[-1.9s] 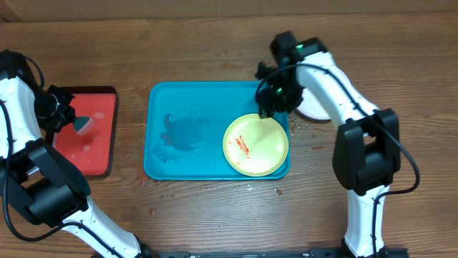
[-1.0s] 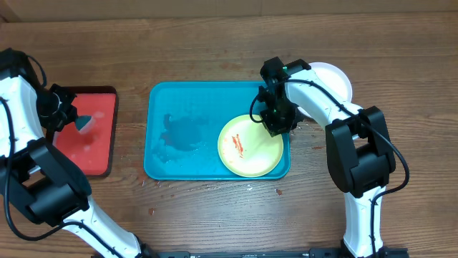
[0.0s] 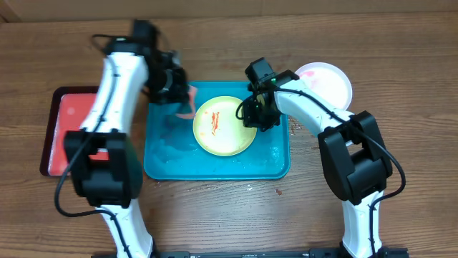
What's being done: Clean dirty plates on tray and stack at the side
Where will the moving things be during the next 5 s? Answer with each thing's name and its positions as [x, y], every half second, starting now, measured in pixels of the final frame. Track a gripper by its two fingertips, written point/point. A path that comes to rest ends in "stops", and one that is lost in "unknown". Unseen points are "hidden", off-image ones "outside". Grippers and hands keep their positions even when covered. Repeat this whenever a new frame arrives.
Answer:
green and pink sponge: [186, 102] [200, 112] [213, 122] [207, 124] [206, 126] [209, 130] [205, 130] [200, 126] [210, 122] [212, 116] [173, 97]
robot's left gripper: [190, 100]/[190, 100] [219, 108]/[219, 108] [224, 122]/[224, 122] [197, 116]/[197, 116] [207, 118]/[207, 118] [208, 125]/[221, 125] [207, 132]/[208, 132] [192, 125]/[192, 125] [215, 118]/[216, 118] [214, 121]/[214, 121] [181, 105]/[181, 105]
robot's right gripper: [246, 125]/[256, 126] [254, 131]/[254, 131] [254, 130]/[254, 130] [252, 128]/[252, 128] stops

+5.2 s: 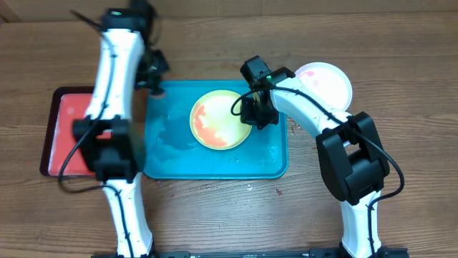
yellow plate: [220, 120] [211, 123] [208, 115] [207, 94] [202, 91] [205, 97] [209, 89] [213, 82] [208, 83] [224, 79] [275, 64]
green and pink sponge: [157, 89] [110, 115] [83, 130] [83, 130] [83, 127] [81, 128] [76, 132] [72, 137] [69, 140] stops
robot's left gripper: [157, 87]/[157, 87] [94, 106]/[94, 106] [73, 133]/[75, 130] [78, 135]/[94, 113] [73, 122]/[86, 101] [79, 112]/[79, 111] [77, 130]/[77, 130] [61, 139]/[61, 139] [45, 116]/[46, 114] [44, 126]/[57, 102] [43, 130]/[60, 97]
robot's right gripper: [252, 123]/[252, 123] [229, 115]/[229, 115] [236, 99]/[236, 99] [219, 86]/[219, 86] [209, 90]/[209, 90] [225, 91]/[225, 91] [220, 97]/[221, 97] [224, 94]/[224, 94] [227, 78]/[227, 78] [247, 78]/[247, 78] [353, 76]/[353, 76]

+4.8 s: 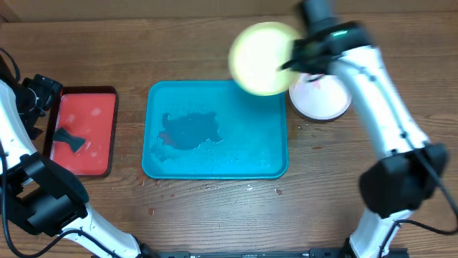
yellow plate: [266, 59] [288, 72] [311, 85] [321, 90] stops
robot's right gripper: [310, 64]/[310, 64] [359, 92]/[361, 94] [341, 92]/[365, 109] [348, 115]/[384, 134] [349, 122]/[387, 141] [330, 111]/[372, 106] [318, 139]/[355, 130] [319, 145]/[356, 135] [322, 148]/[358, 142] stops

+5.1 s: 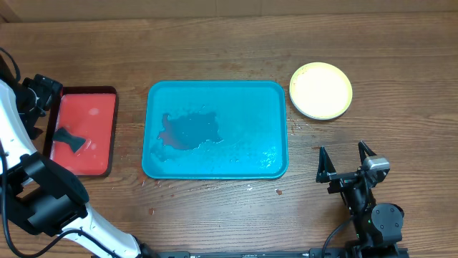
robot's left gripper: [43, 130]/[60, 97] [18, 140]/[47, 105] [88, 102]/[133, 89] [99, 154]/[144, 147] [109, 147]/[151, 144] [109, 152]/[148, 145] [112, 155]/[150, 149] stops

